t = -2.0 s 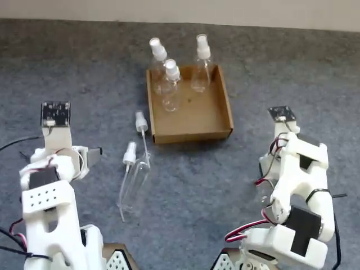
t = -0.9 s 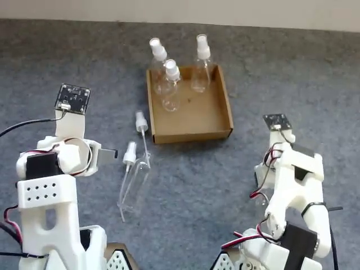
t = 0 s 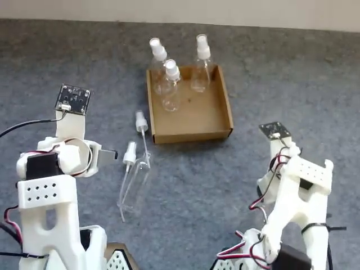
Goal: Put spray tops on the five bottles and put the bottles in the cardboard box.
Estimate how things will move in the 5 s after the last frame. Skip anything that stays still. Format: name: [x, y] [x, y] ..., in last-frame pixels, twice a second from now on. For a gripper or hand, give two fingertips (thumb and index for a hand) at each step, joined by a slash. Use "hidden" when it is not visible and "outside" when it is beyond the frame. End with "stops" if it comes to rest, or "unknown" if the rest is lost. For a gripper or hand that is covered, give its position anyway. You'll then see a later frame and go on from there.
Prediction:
left gripper: [69, 148]/[117, 155] [70, 150]/[118, 157] [71, 151]/[118, 159] [73, 155]/[120, 162] [75, 160]/[121, 164] [77, 163]/[122, 166] [72, 163]/[116, 164] [69, 162]/[112, 161] [69, 162]/[113, 162] stops
right gripper: [260, 197]/[285, 197] [261, 201]/[285, 200] [262, 193]/[288, 193] [249, 179]/[275, 176] [228, 186]/[254, 178] [224, 186]/[251, 177] [224, 183]/[250, 175] [224, 183]/[250, 175] [224, 183]/[250, 175] [226, 184]/[252, 174] [228, 184]/[255, 172]
human hand: outside outside outside outside outside outside [298, 269]/[297, 258] [294, 252]/[294, 235] outside outside outside

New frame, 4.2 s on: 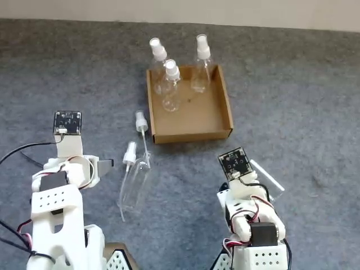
clear plastic bottle: [260, 177] hidden hidden hidden [261, 177] [260, 177] [251, 177] [241, 178] hidden hidden [209, 159]
white spray top with tube: [127, 174] [127, 174] [127, 174] [127, 174] [127, 174] [127, 174] [127, 174] [127, 174] [127, 174] [121, 171] [105, 147]
left gripper: [69, 163]/[113, 163] [70, 164]/[113, 164] [70, 165]/[114, 165] [71, 165]/[114, 165] [71, 165]/[114, 165] [71, 166]/[115, 167] [82, 158]/[118, 160] [96, 146]/[123, 151] [113, 146]/[135, 152] [123, 153]/[133, 156] [100, 124]/[112, 127]
right gripper: [224, 183]/[250, 175] [226, 184]/[253, 173] [228, 185]/[256, 171] [231, 182]/[259, 166] [234, 165]/[262, 149] [236, 171]/[259, 157] [229, 173]/[250, 159] [219, 172]/[242, 158] [207, 175]/[229, 159] [202, 174]/[226, 157] [191, 147]/[214, 138]

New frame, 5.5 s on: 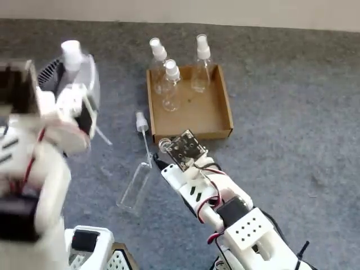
clear plastic bottle: [172, 164] [178, 166] [179, 166] [179, 166] [179, 166] [179, 166] [179, 166] [185, 165] [185, 165] [185, 165] [176, 153]
white spray top with tube: [81, 86] [140, 89] [169, 100] [172, 98] [173, 107] [175, 125] [177, 143] [182, 152] [183, 152] [184, 152] [173, 138]
left gripper: [62, 58]/[89, 56] [129, 59]/[155, 64] [163, 72]/[188, 80] [168, 69]/[193, 78] [168, 80]/[192, 88] [168, 102]/[192, 108] [168, 124]/[191, 128] [166, 127]/[200, 136] [145, 115]/[179, 120] [143, 116]/[177, 120] [130, 126]/[167, 131]
right gripper: [154, 154]/[179, 142] [158, 156]/[180, 141] [160, 156]/[181, 141] [160, 156]/[181, 141] [160, 157]/[181, 141] [160, 157]/[182, 141] [160, 157]/[182, 141] [166, 156]/[191, 137] [166, 156]/[191, 137] [166, 155]/[191, 137] [154, 136]/[181, 123]

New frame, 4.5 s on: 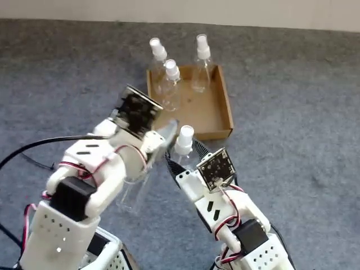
clear plastic bottle: [185, 165] [176, 153] [167, 142] [161, 134] [165, 144] [166, 149] [165, 151] [166, 166] [166, 167] hidden hidden
white spray top with tube: [184, 152] [173, 138] [162, 124] [155, 112] [161, 119] [162, 129] [156, 132] [135, 142] [134, 142] stops
clear plastic bottle: [136, 184] [135, 184] [135, 184] [134, 184] [134, 184] [134, 184] [132, 185] [125, 185] [130, 184] [132, 184] [129, 186]
left gripper: [143, 116]/[177, 120] [130, 126]/[167, 131] [117, 135]/[158, 142] [106, 142]/[149, 150] [99, 138]/[143, 143] [91, 137]/[136, 139] [91, 137]/[135, 138] [79, 139]/[123, 137] [26, 149]/[70, 137] [10, 154]/[49, 146] [19, 159]/[55, 153]
right gripper: [166, 155]/[191, 137] [154, 136]/[181, 123] [143, 117]/[170, 108] [136, 100]/[163, 97] [146, 108]/[172, 107] [151, 124]/[176, 117] [150, 125]/[179, 118] [157, 142]/[187, 132] [148, 182]/[172, 161] [143, 176]/[165, 156] [146, 175]/[164, 157]

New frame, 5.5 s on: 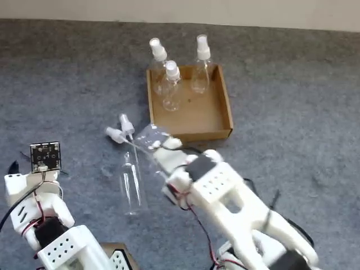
clear plastic bottle: [169, 174] [273, 157] [285, 173] [290, 169] [272, 165] [261, 166] [270, 166] [276, 165] [271, 170] [277, 170] hidden
left gripper: [16, 161]/[55, 155] [16, 161]/[55, 155] [23, 168]/[58, 161] [30, 175]/[62, 169] [31, 176]/[63, 170] [39, 172]/[71, 172] [39, 172]/[71, 172] [39, 173]/[72, 172] stops
right gripper: [164, 187]/[181, 169] [266, 181]/[289, 178] [275, 190]/[297, 188] [281, 184]/[305, 183] [281, 157]/[309, 158] [271, 150]/[303, 154] [252, 153]/[286, 154] [251, 152]/[283, 152] [253, 154]/[286, 154] [257, 167]/[289, 165] [264, 176]/[293, 174]

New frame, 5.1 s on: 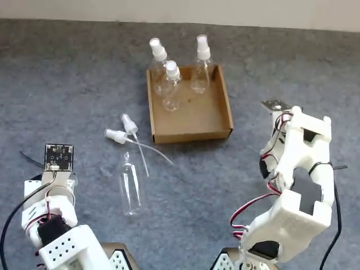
left gripper: [41, 174]/[73, 173] [41, 174]/[73, 173] [44, 178]/[76, 178] [44, 179]/[77, 178] [44, 179]/[77, 179] [44, 179]/[78, 179] [45, 180]/[78, 180] [51, 180]/[84, 181] [66, 173]/[96, 175] [83, 161]/[105, 157] [101, 150]/[113, 140]
right gripper: [265, 177]/[294, 175] [268, 164]/[299, 166] [280, 138]/[309, 142] [278, 144]/[307, 148] [276, 150]/[304, 153] [273, 155]/[302, 158] [271, 160]/[299, 162] [270, 159]/[297, 162] [265, 156]/[290, 159] [252, 163]/[276, 160] [238, 170]/[263, 162]

